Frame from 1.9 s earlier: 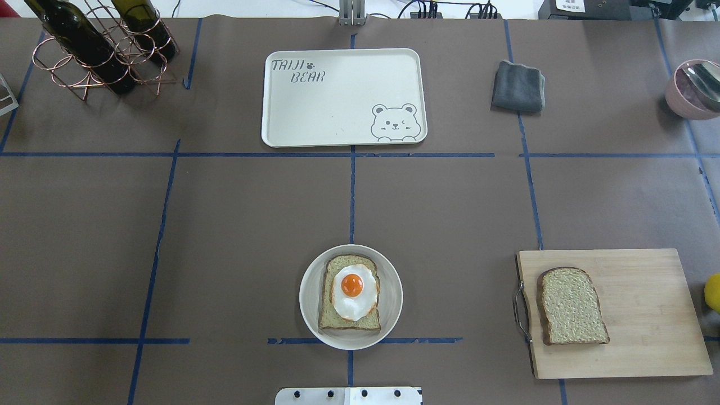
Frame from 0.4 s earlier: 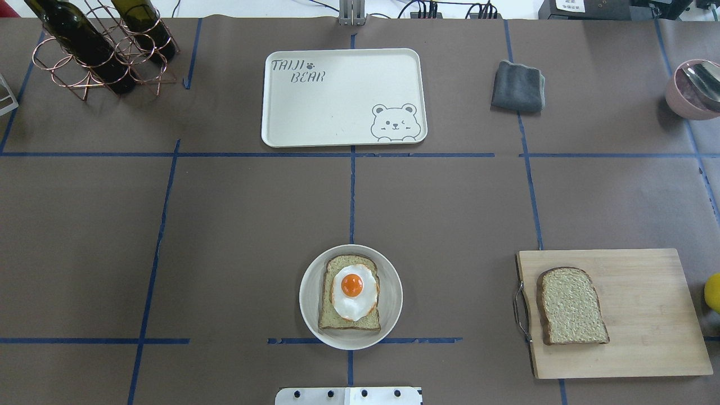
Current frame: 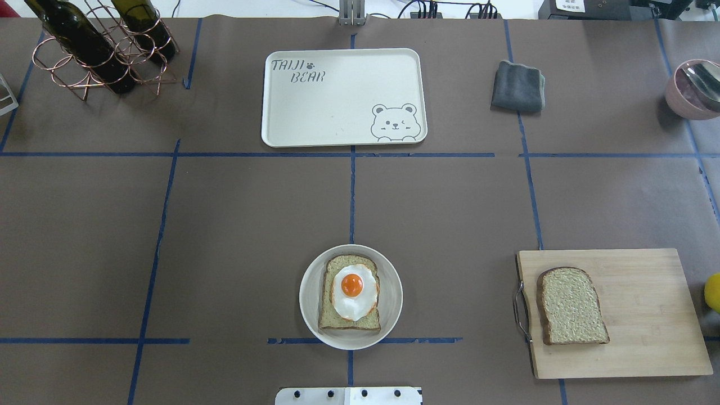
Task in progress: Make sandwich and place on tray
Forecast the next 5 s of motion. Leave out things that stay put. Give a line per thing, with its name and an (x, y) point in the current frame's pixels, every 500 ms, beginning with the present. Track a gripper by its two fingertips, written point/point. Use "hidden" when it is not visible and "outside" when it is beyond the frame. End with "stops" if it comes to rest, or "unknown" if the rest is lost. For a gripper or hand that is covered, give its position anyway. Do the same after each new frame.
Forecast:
robot's right gripper: outside outside (688, 206)/outside (610, 235)/(649, 231) (595, 276)/(630, 273) (577, 298)/(602, 295) (588, 304)/(609, 302) (583, 304)/(602, 302) (585, 302)/(593, 301) (586, 303)/(591, 302) (583, 307)/(585, 306)

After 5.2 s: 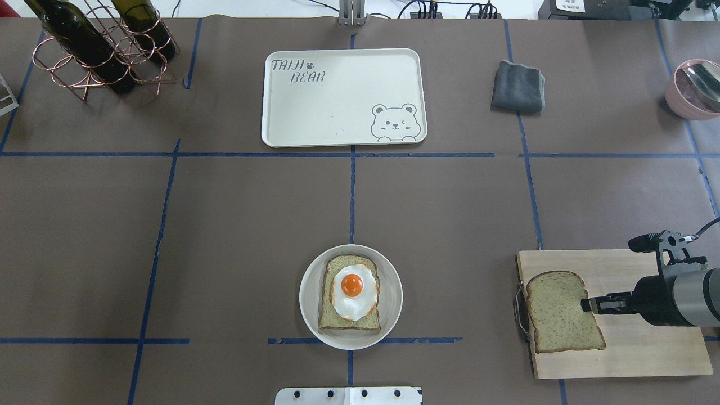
plain bread slice: (562, 313) (542, 305) (485, 285) (417, 286) (359, 287) (354, 288) stops
robot's right gripper: (582, 306)/(584, 306) (564, 298)/(566, 298) (504, 278)/(506, 278) (433, 279)/(435, 279) (376, 283)/(378, 283) (369, 283)/(371, 283) (372, 284)/(374, 284) (365, 286)/(382, 285) (371, 266)/(411, 265) (430, 222)/(470, 215) (544, 192)/(580, 176)

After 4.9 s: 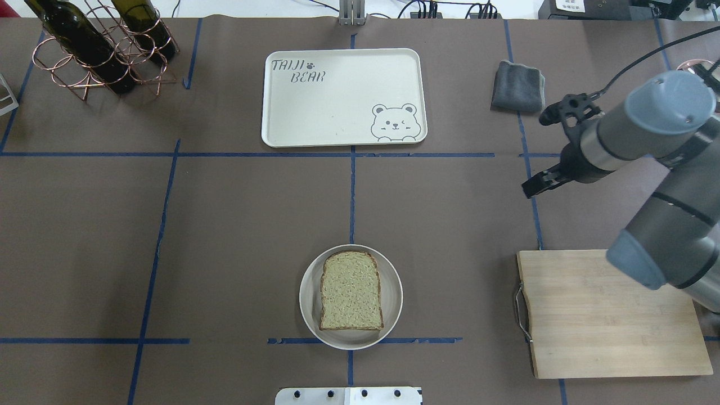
plain bread slice: (350, 291) (350, 291) (350, 291) (350, 291) (350, 291) (350, 291) (350, 291) (350, 291) (352, 290) (356, 287) (358, 257)
round white plate: (351, 297) (351, 297) (351, 297) (351, 297) (351, 297) (351, 297) (351, 297) (351, 297) (352, 295) (355, 292) (357, 263)
bread slice with fried egg: (350, 292) (350, 292) (350, 292) (350, 292) (350, 292) (350, 292) (350, 292) (350, 292) (352, 291) (355, 289) (357, 259)
robot's left gripper: outside outside (63, 183)/(101, 187) (184, 224)/(223, 216) (252, 268)/(290, 256) (276, 286)/(304, 278) (285, 302)/(309, 296) (294, 302)/(310, 298) (300, 301)/(311, 298) (306, 299)/(308, 299) (308, 276)/(310, 276)
robot's right gripper: (527, 195)/(564, 180) (675, 193)/(709, 175) outside outside outside stops

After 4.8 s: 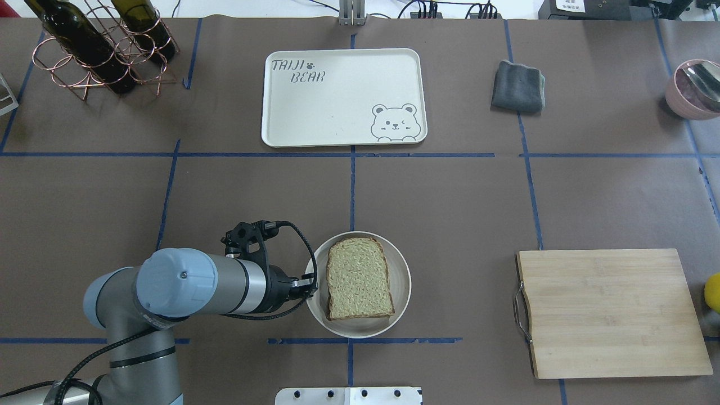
plain bread slice: (360, 278) (355, 223) (351, 158) (354, 114) (353, 93) stops
round white plate: (358, 285) (355, 228) (350, 158) (352, 112) (348, 90) stops
bread slice with fried egg: (359, 280) (354, 226) (350, 161) (352, 116) (351, 95) stops
robot's left gripper: (309, 291)/(310, 291) (303, 239)/(304, 239) (300, 169)/(301, 168) (306, 117)/(308, 117) (308, 94)/(309, 94) (304, 96)/(306, 96) (293, 97)/(317, 91) (283, 81)/(319, 74) (240, 89)/(277, 86) (151, 88)/(190, 96) (26, 96)/(66, 114)

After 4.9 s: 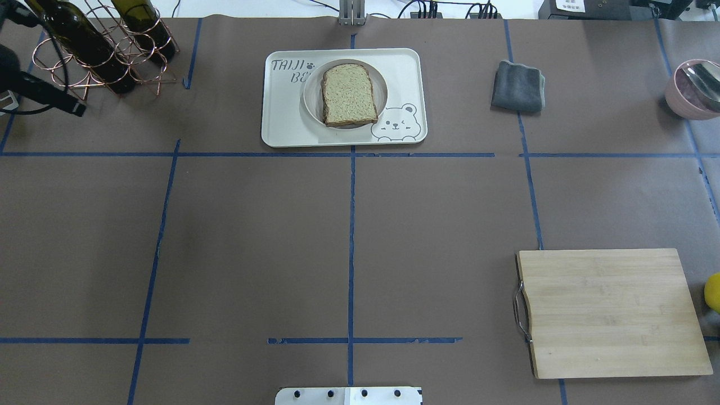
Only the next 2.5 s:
robot's left gripper: (43, 94)/(82, 111) outside outside outside outside outside

